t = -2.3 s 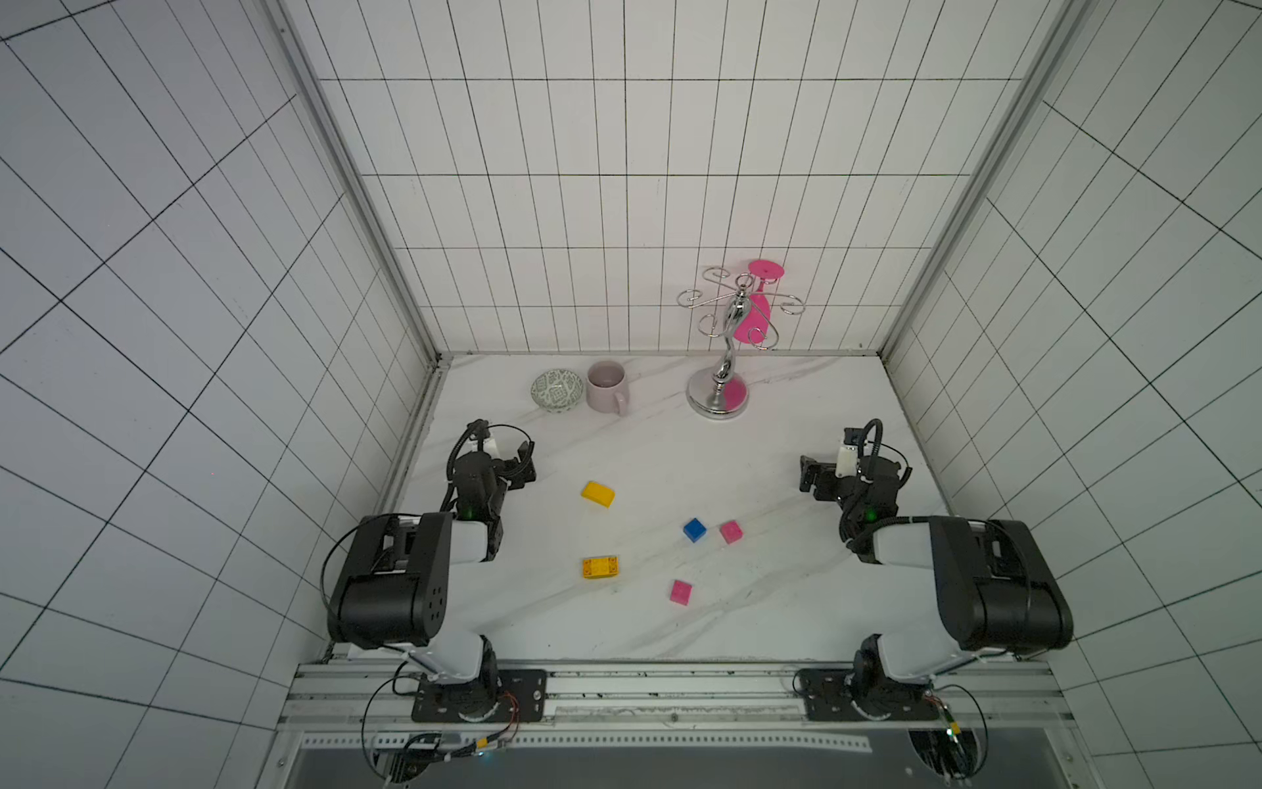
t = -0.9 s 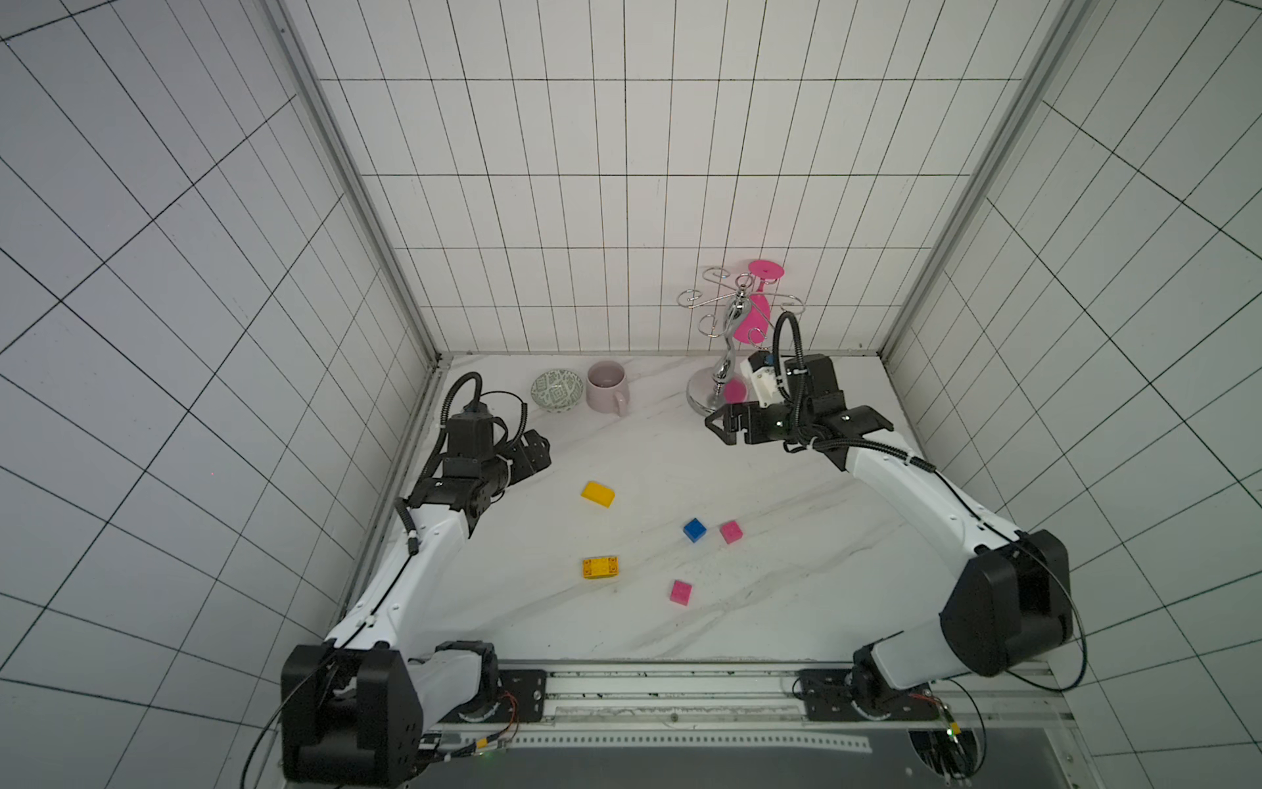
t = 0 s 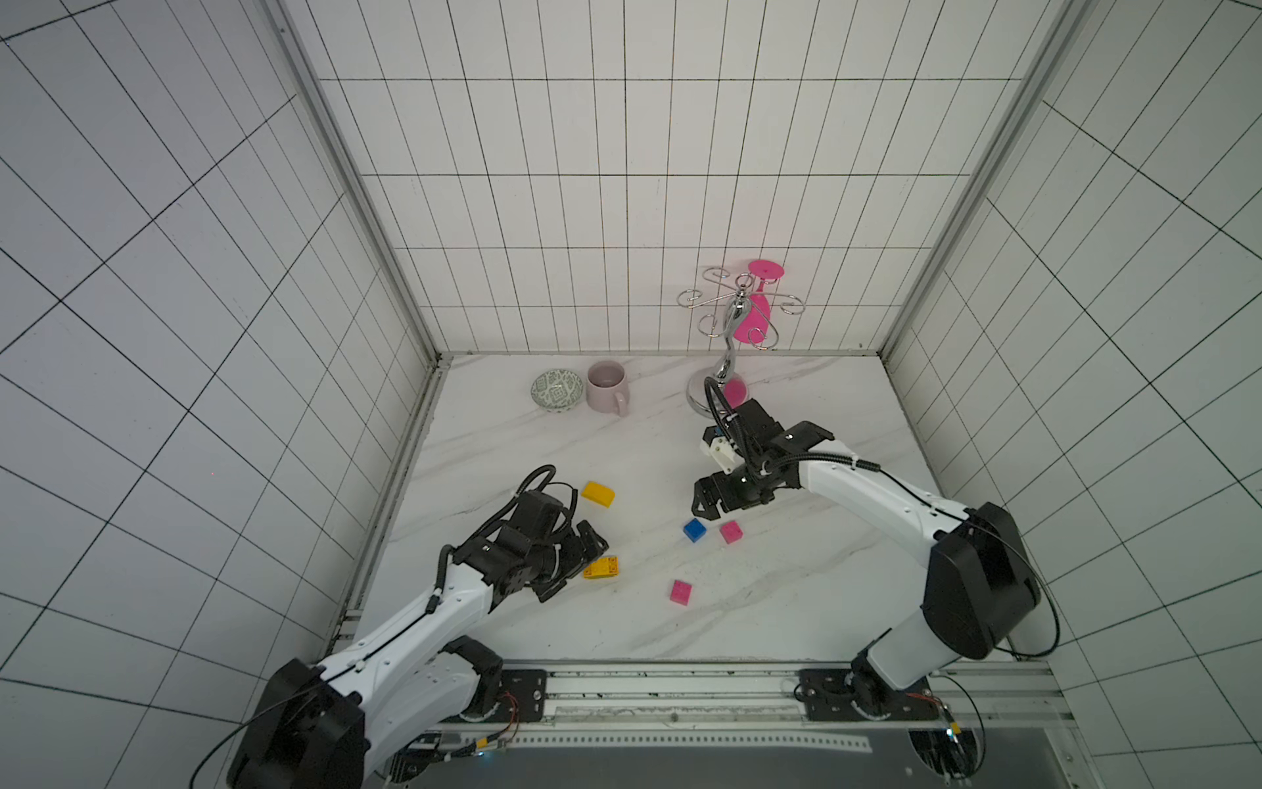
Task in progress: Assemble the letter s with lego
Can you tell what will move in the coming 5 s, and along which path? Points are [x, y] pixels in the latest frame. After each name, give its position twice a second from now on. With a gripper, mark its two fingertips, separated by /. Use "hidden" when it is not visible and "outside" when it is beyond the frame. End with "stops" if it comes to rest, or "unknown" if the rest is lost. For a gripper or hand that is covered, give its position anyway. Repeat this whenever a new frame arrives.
blue square lego brick: [694, 529] [694, 529] hidden hidden hidden [639, 550] hidden [611, 566] hidden hidden hidden
left gripper: [586, 523]/[603, 546] [601, 511]/[620, 537] [593, 506]/[612, 532] [578, 501]/[599, 527] [568, 499]/[570, 534] [557, 499]/[549, 542] [534, 502]/[532, 546] [509, 503]/[515, 548] stops
right gripper: [694, 507]/[708, 519] [688, 523]/[702, 538] [682, 528]/[695, 542] [678, 529]/[690, 542] [654, 537]/[654, 552] [634, 550]/[629, 565] [622, 559]/[619, 575] [613, 558]/[611, 576] [607, 558]/[605, 574] [603, 558]/[601, 574] [597, 557]/[595, 573]

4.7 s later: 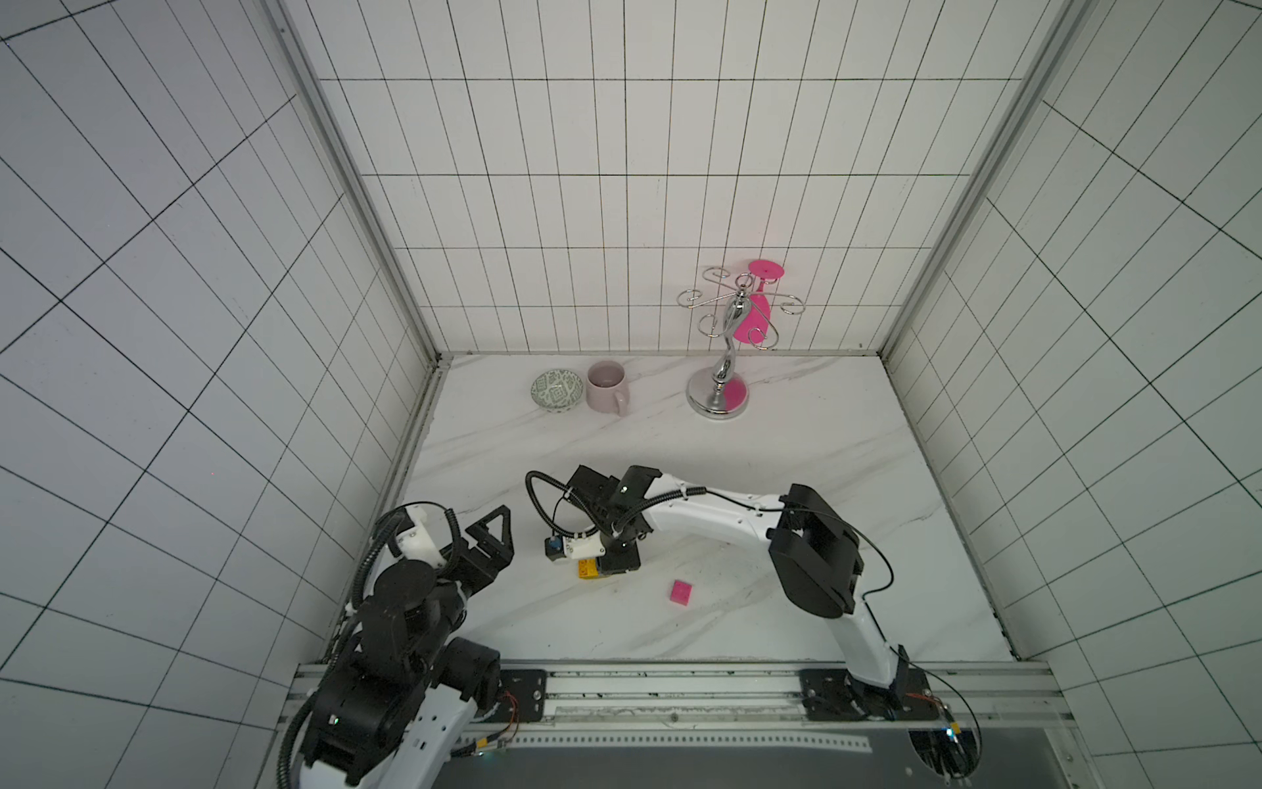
yellow rectangular lego brick: [596, 566] [591, 566] [590, 568] [588, 574] [586, 578] [592, 574] [625, 547] [631, 540] stops
left gripper: [507, 507]/[511, 552] [507, 507]/[511, 552] [507, 507]/[511, 552] [507, 507]/[511, 552] [507, 507]/[511, 552] [503, 507]/[509, 552] [507, 503]/[512, 548] [511, 499]/[516, 544] [523, 489]/[524, 535] [570, 481]/[594, 503] [572, 491]/[596, 509]
right gripper: [601, 558]/[599, 574] [595, 556]/[593, 572] [590, 556]/[588, 572] [590, 562]/[590, 578] [588, 566]/[588, 584] [594, 564]/[592, 582] [626, 541]/[622, 557] [633, 531]/[634, 549] [643, 511]/[670, 531] [724, 513]/[741, 537] [718, 525]/[730, 540]

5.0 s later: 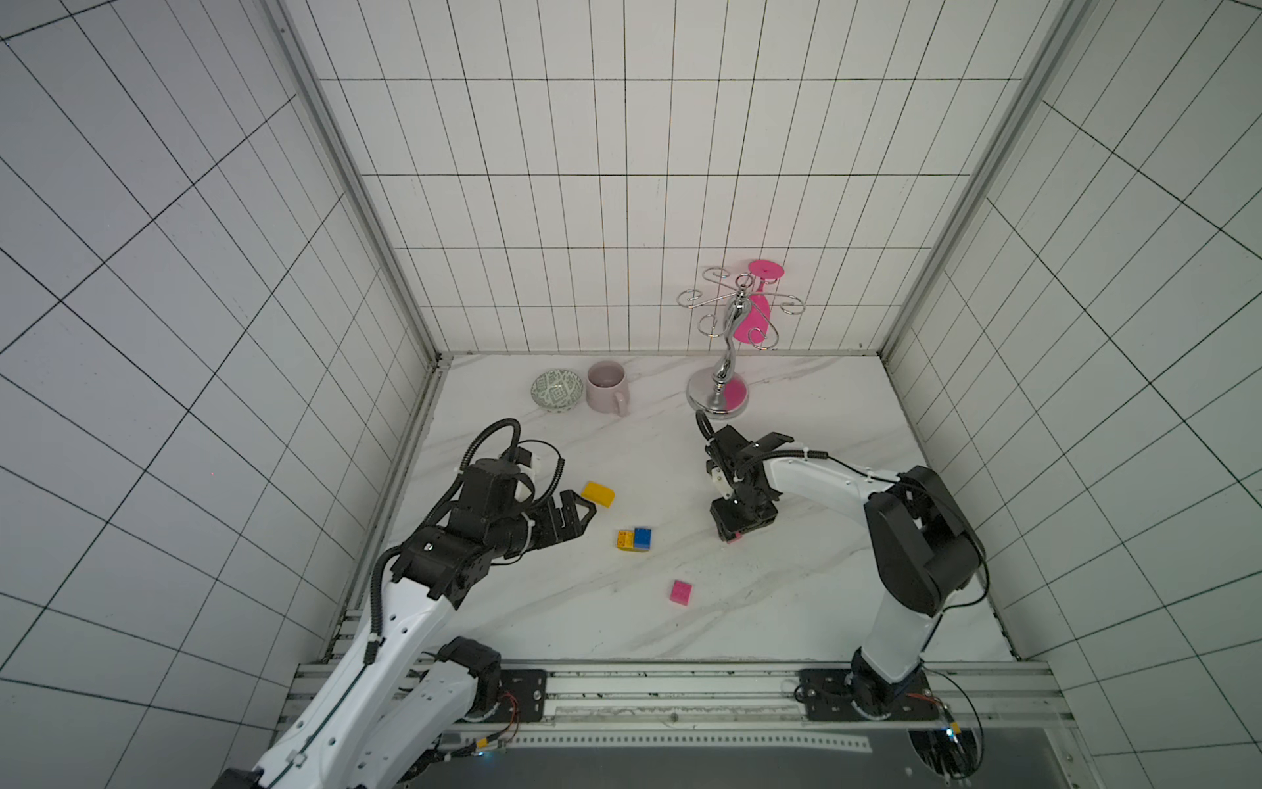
pink square lego brick: [734, 531] [728, 527] hidden hidden hidden hidden hidden hidden [704, 542] stops
pink square lego brick: [680, 592] [680, 592] [680, 592] hidden hidden hidden hidden hidden [704, 546] stops
left gripper: [572, 491]/[596, 509] [564, 493]/[590, 507] [553, 502]/[580, 512] stops
right gripper: [718, 525]/[730, 540] [714, 521]/[726, 537] [671, 580]/[687, 597] [668, 595]/[684, 611] [667, 596]/[682, 611] [666, 596]/[682, 611] [663, 596]/[680, 611] [667, 583]/[684, 598] [686, 538]/[698, 554] stops

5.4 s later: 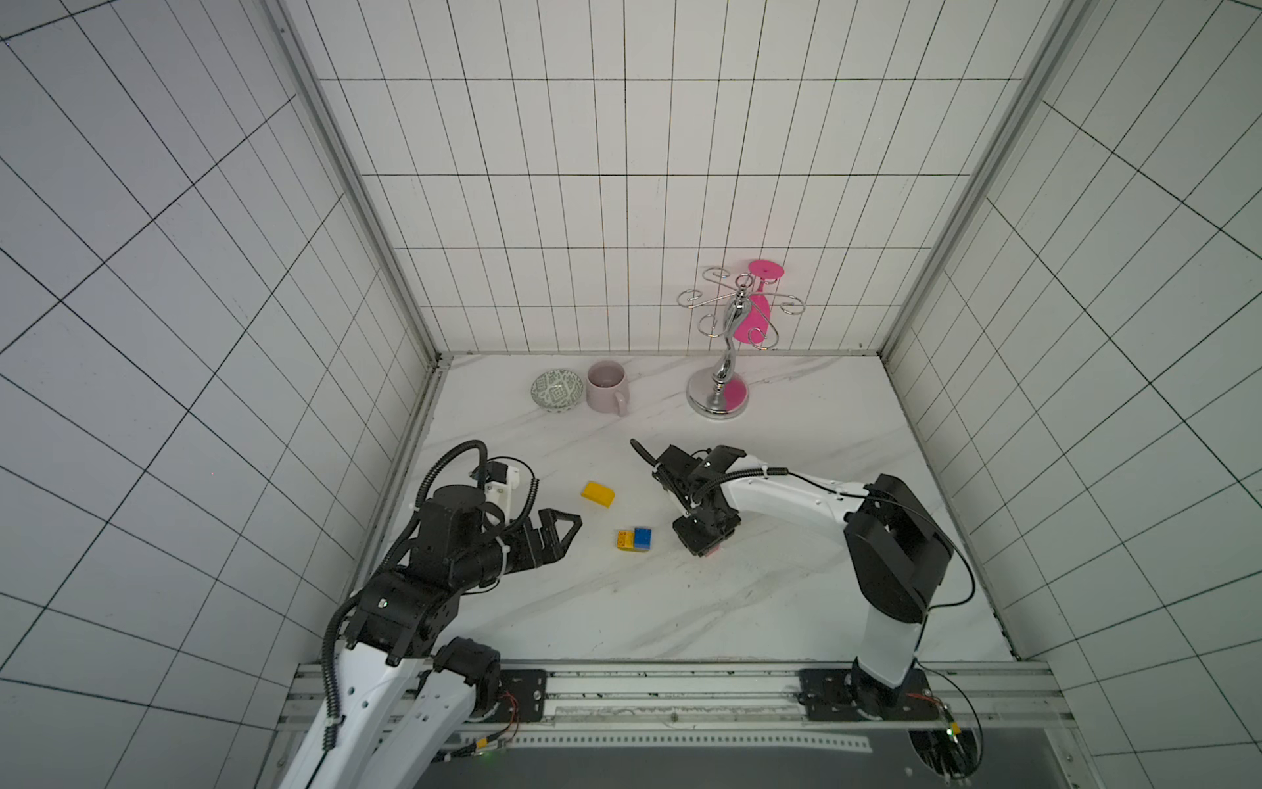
pink square lego brick: [706, 546] hidden hidden [708, 544] [708, 544] [700, 546] [687, 545] [676, 542] [678, 542] hidden hidden
right gripper: [686, 540]/[700, 556] [688, 542]/[700, 558] [686, 542]/[698, 560] [691, 513]/[705, 528] [687, 520]/[722, 532] [685, 533]/[723, 547] [690, 530]/[719, 545] [690, 538]/[713, 550] [676, 553]/[705, 560] [670, 548]/[697, 552] [667, 544]/[692, 549]

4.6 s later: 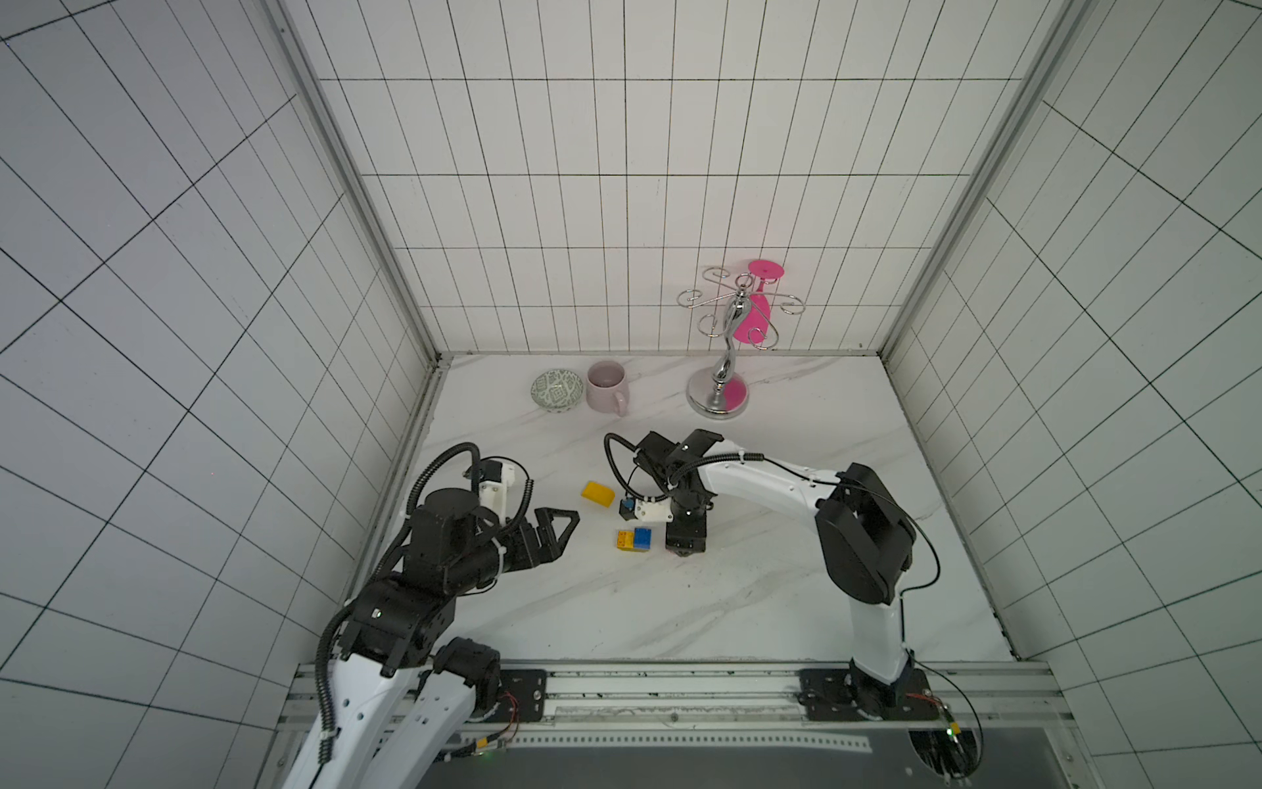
pink square lego brick: hidden hidden [688, 535] [683, 511] [672, 499] [677, 509] stops
pink square lego brick: hidden hidden [674, 533] [672, 507] [664, 491] [670, 498] [670, 501] [670, 501] [670, 501] [670, 501] hidden
right gripper: [668, 548]/[694, 552] [668, 543]/[692, 548] [670, 535]/[692, 544] [672, 510]/[689, 519] [662, 500]/[678, 498] [665, 508]/[682, 506] [664, 512]/[684, 508] [660, 510]/[685, 510] [658, 494]/[676, 518] [664, 490]/[679, 516] [655, 495]/[669, 519]

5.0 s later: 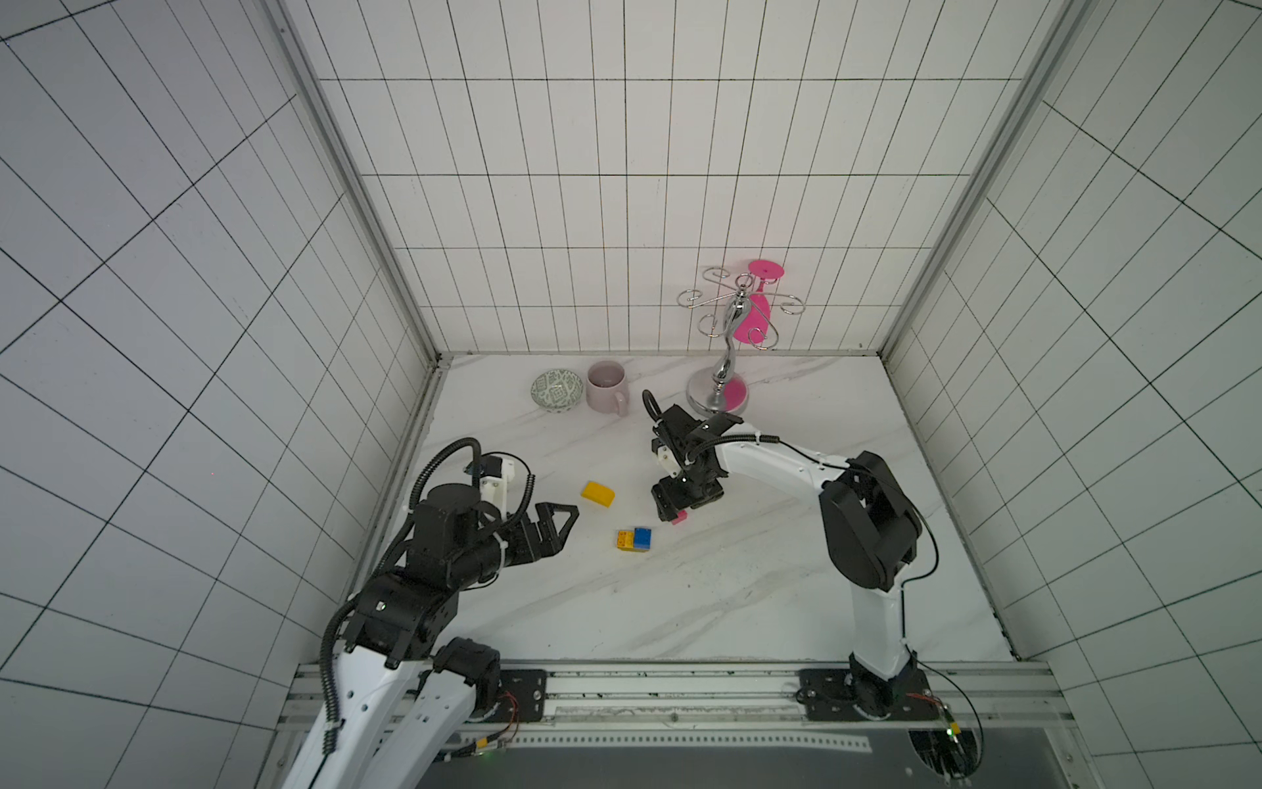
left gripper: [546, 503]/[578, 509] [546, 503]/[578, 509] [546, 503]/[576, 507] [546, 503]/[576, 507] [530, 507]/[565, 503] stops
right gripper: [655, 495]/[668, 519] [659, 499]/[670, 517] [659, 497]/[671, 515] [660, 499]/[672, 517] [636, 514]/[650, 527] [618, 529]/[639, 540] stops

